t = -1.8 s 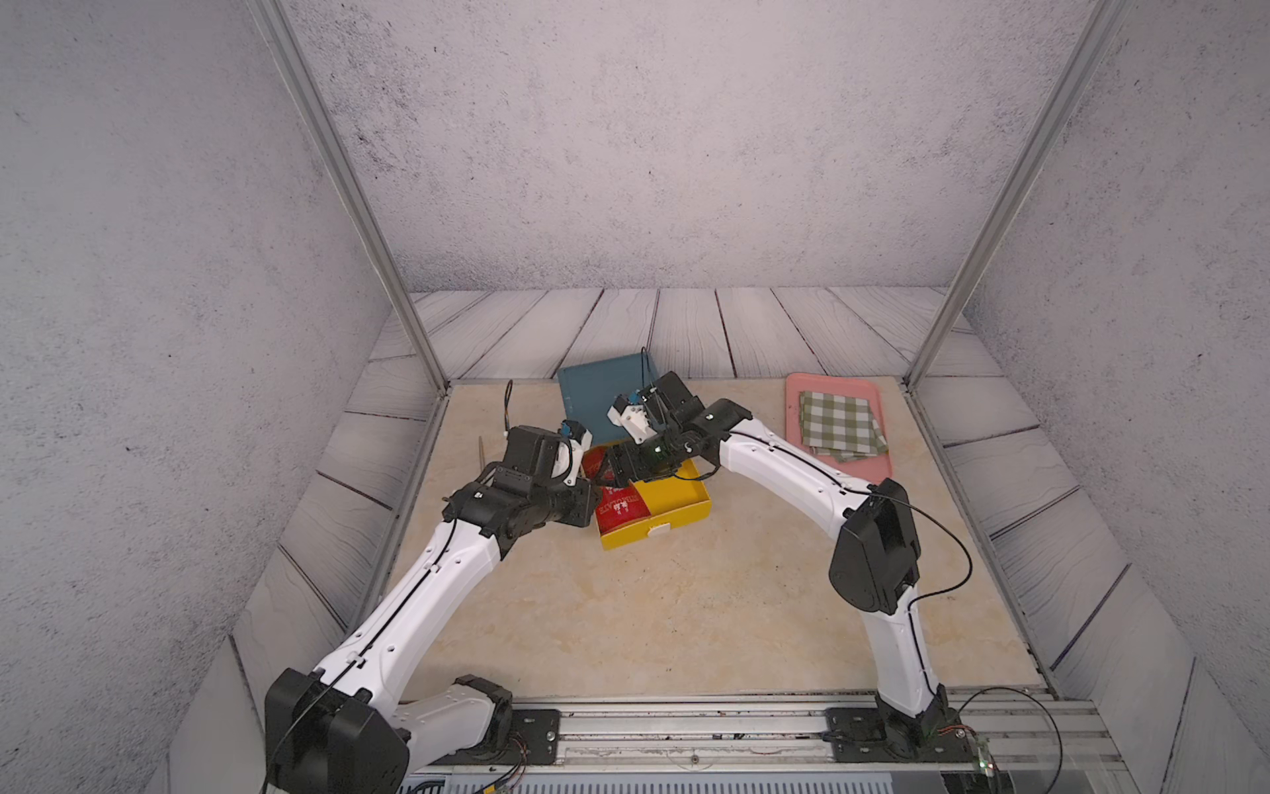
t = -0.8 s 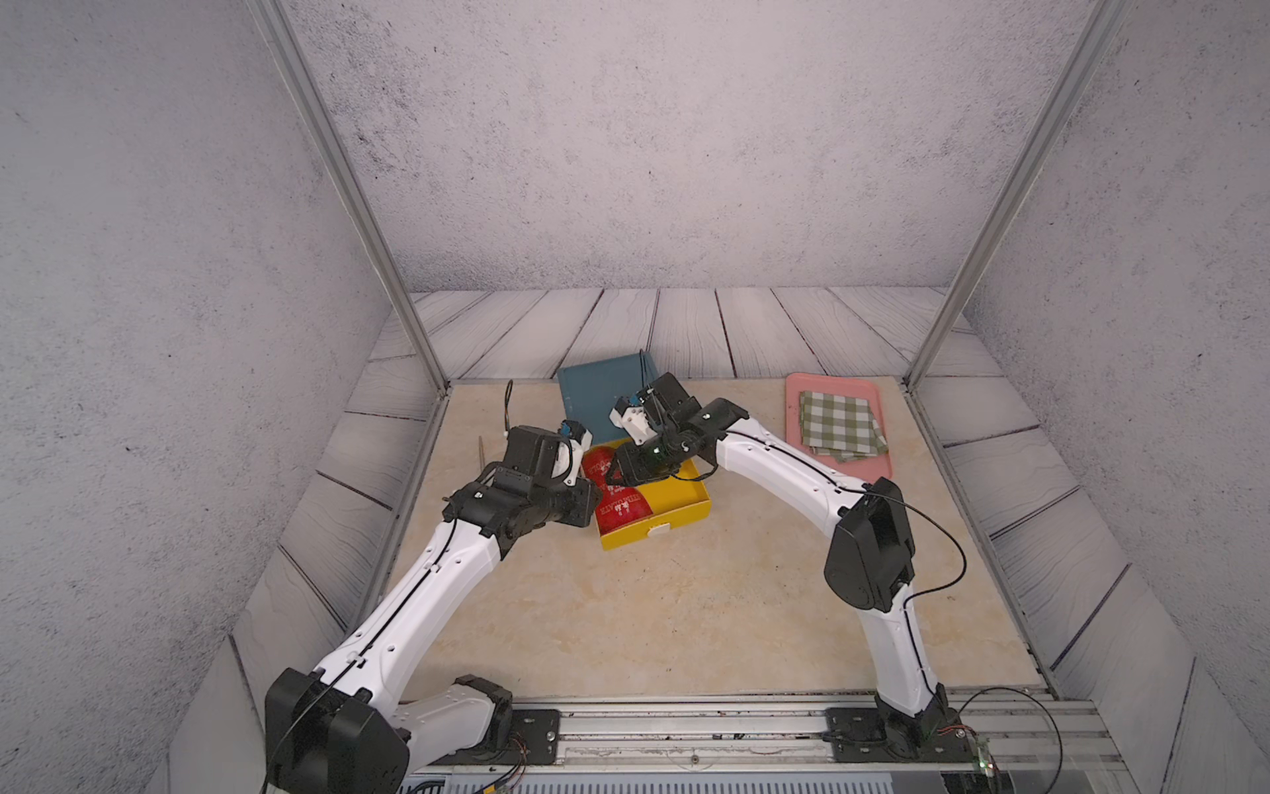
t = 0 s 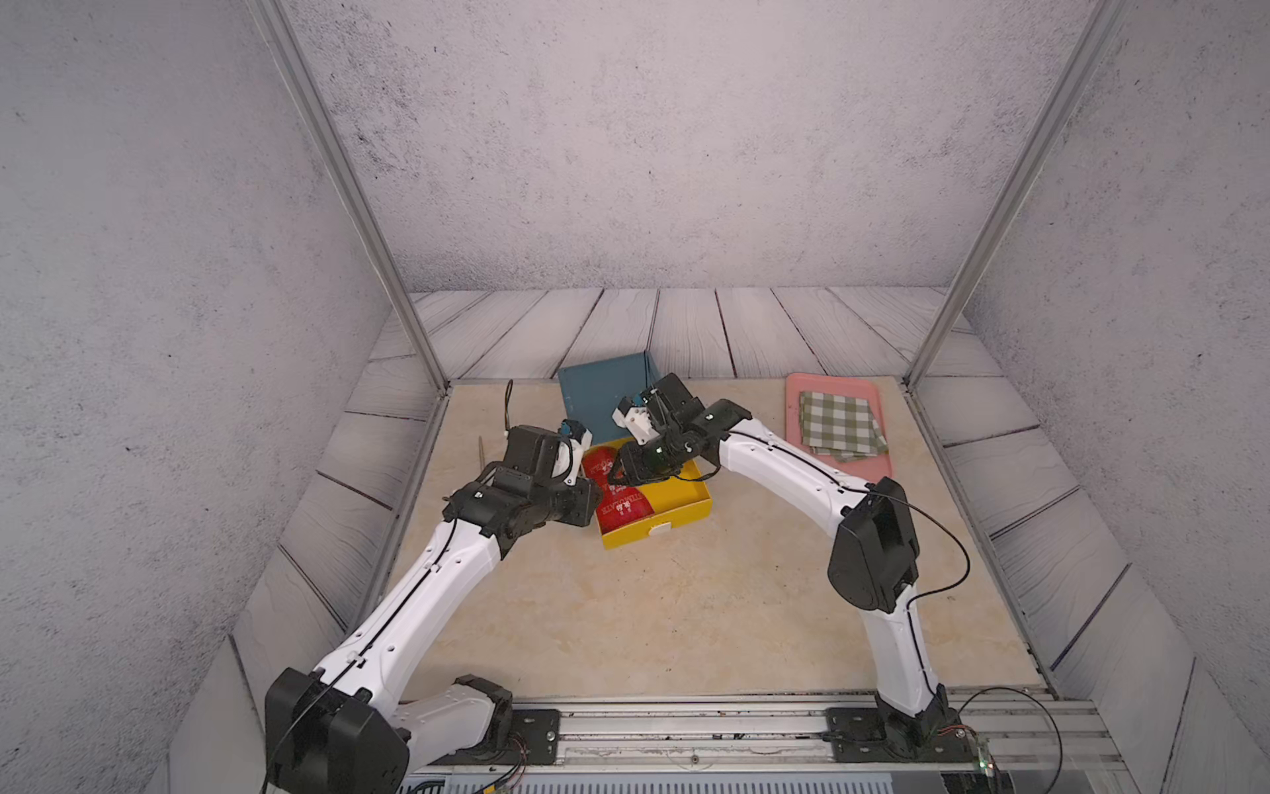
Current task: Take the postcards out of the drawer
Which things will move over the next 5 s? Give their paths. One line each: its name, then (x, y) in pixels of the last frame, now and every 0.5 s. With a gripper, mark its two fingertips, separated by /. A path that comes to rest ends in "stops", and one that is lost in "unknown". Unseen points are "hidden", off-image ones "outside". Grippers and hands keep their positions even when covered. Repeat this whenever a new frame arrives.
robot's right gripper: (609, 482)/(623, 480) (613, 482)/(627, 480) (622, 482)/(636, 480) (630, 476)/(644, 475) (631, 479)/(658, 475) (622, 485)/(653, 481) (609, 486)/(638, 484) (602, 483)/(632, 483) (599, 485)/(625, 482) stops

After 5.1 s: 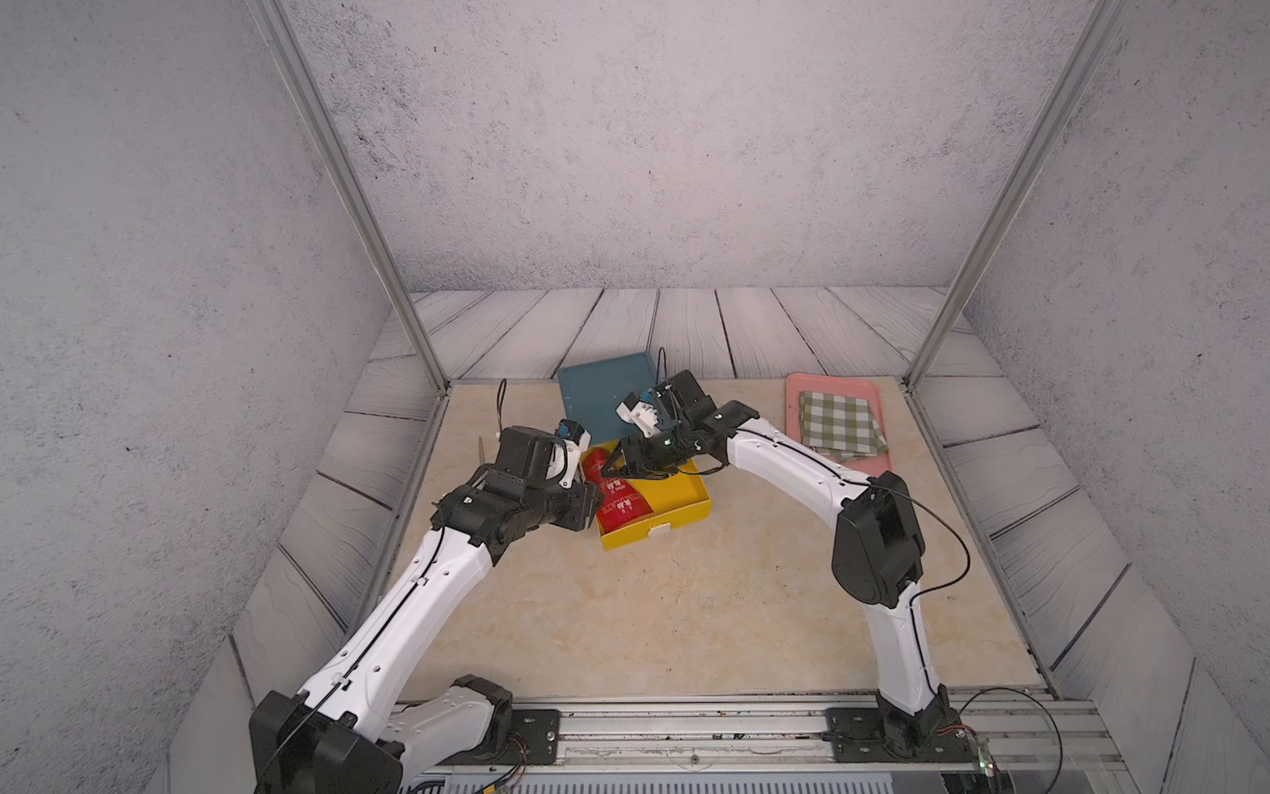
red postcard: (615, 488) (615, 488) (615, 490) (612, 491) (609, 492) (608, 491) (605, 487) (602, 484) (600, 470) (628, 459) (654, 459)
robot's left gripper: (577, 492)/(602, 499) (577, 492)/(602, 499) (577, 492)/(603, 499) (578, 490)/(604, 497) (578, 492)/(604, 497) (590, 491)/(602, 493) (593, 490)/(597, 491) (591, 481)/(592, 482) (587, 466)/(589, 466) (615, 453)/(615, 454) (638, 457)/(639, 457)
robot's right gripper: (601, 475)/(619, 477) (599, 472)/(617, 475) (602, 477)/(622, 481) (603, 481)/(623, 485) (603, 483)/(624, 487) (602, 483)/(622, 487) (601, 483)/(622, 487) (600, 475)/(625, 481) (606, 458)/(633, 462) (652, 455)/(667, 449) (664, 459)/(667, 453)

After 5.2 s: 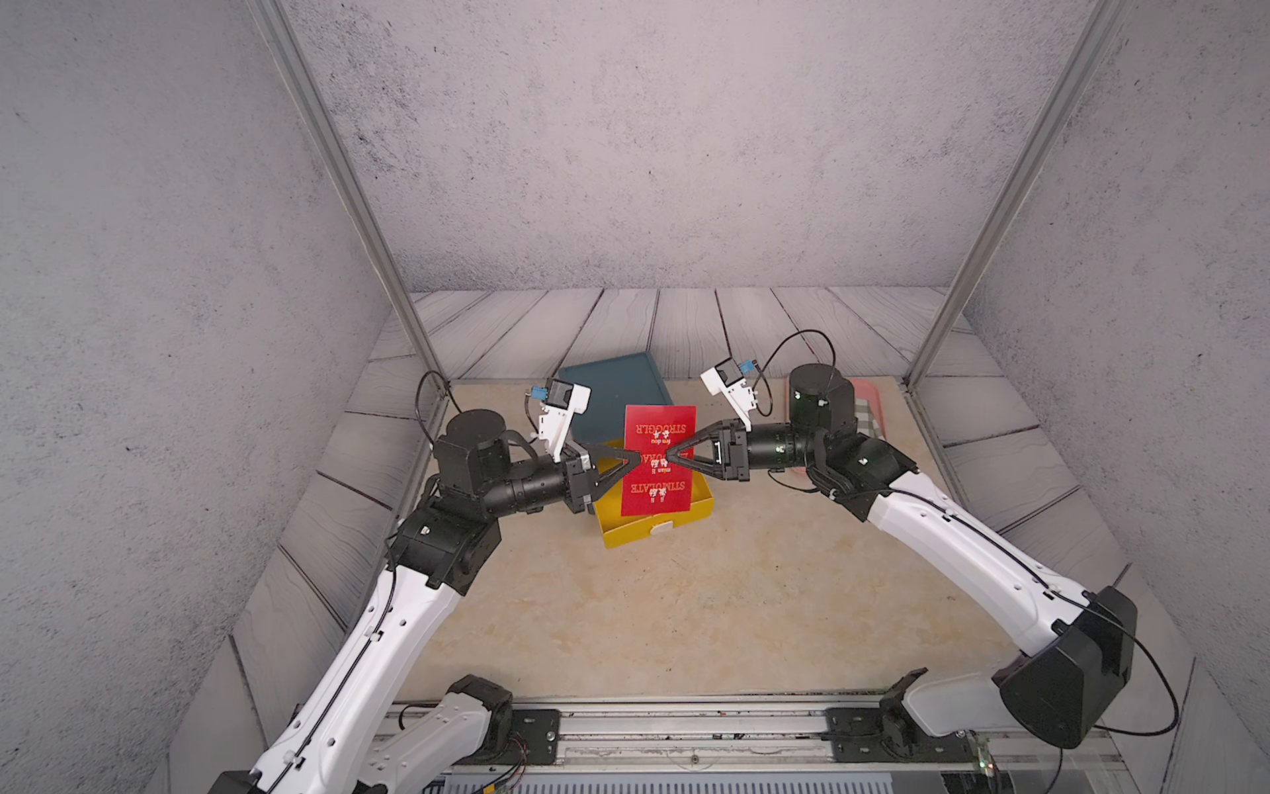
red postcard: (659, 461) (659, 467) (660, 475) (667, 473) (706, 516) (744, 594) (764, 626) stops
robot's left gripper: (638, 456)/(638, 456) (633, 460)/(634, 460) (637, 471)/(638, 471) (630, 477)/(642, 481) (600, 475)/(631, 485) (599, 474)/(632, 485) (605, 476)/(637, 488) (614, 476)/(645, 487) (616, 472)/(647, 484) (618, 474)/(648, 485) (584, 440)/(619, 446)
robot's right gripper: (667, 455)/(669, 451) (671, 455)/(671, 455) (672, 465)/(672, 465) (675, 466)/(676, 465) (713, 498)/(714, 498) (759, 614)/(760, 614) (770, 614)/(771, 614) (783, 617)/(784, 617) (781, 616)/(797, 616) (783, 615)/(809, 615) (750, 536)/(777, 535)

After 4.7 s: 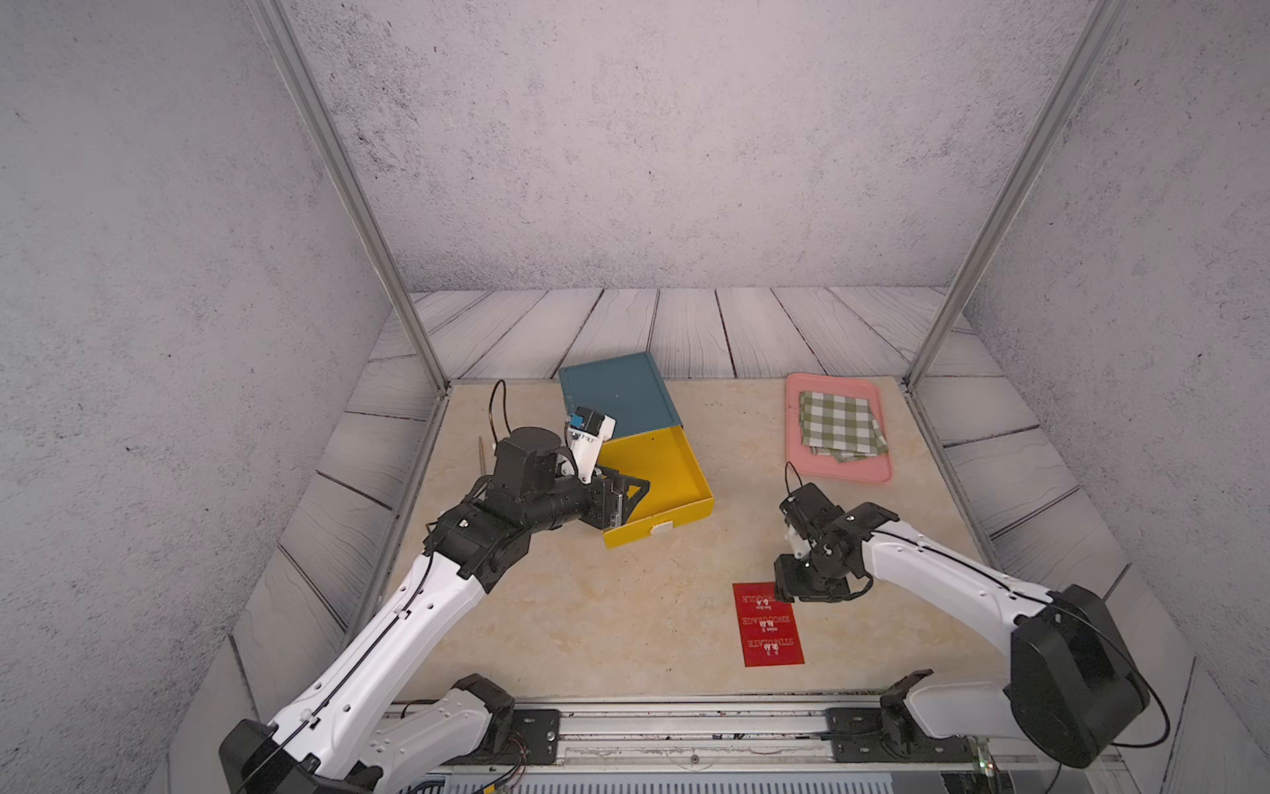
yellow drawer: (647, 486) (647, 486) (645, 486) (634, 470) (628, 448) (623, 430) (617, 411) stops
robot's left gripper: (616, 474)/(647, 485) (589, 411)/(624, 417) (602, 389)/(631, 391) stops
robot's right gripper: (777, 597)/(806, 597) (723, 536)/(748, 529) (666, 532)/(692, 519) (643, 523)/(670, 508) (625, 495)/(655, 479) (609, 479)/(640, 462) (602, 465)/(635, 448) (602, 465)/(635, 447) (610, 495)/(643, 476) (614, 481)/(649, 465) (617, 491)/(651, 476)

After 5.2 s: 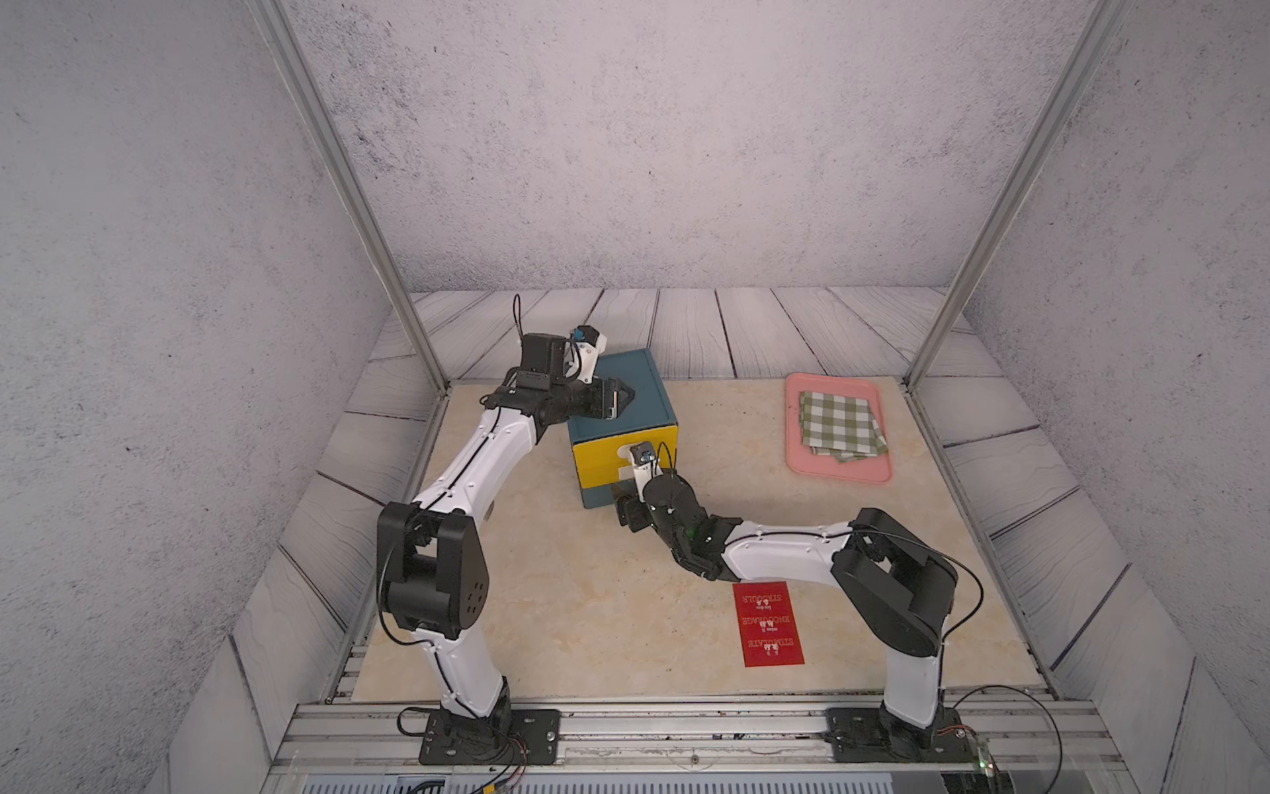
robot's right gripper: (614, 485)/(649, 470) (612, 473)/(647, 459) (604, 453)/(640, 439) (612, 481)/(646, 466) (611, 476)/(646, 463) (612, 474)/(645, 463) (614, 472)/(641, 464) (620, 470)/(638, 465) (626, 476)/(639, 472) (623, 490)/(649, 480) (612, 473)/(642, 464)

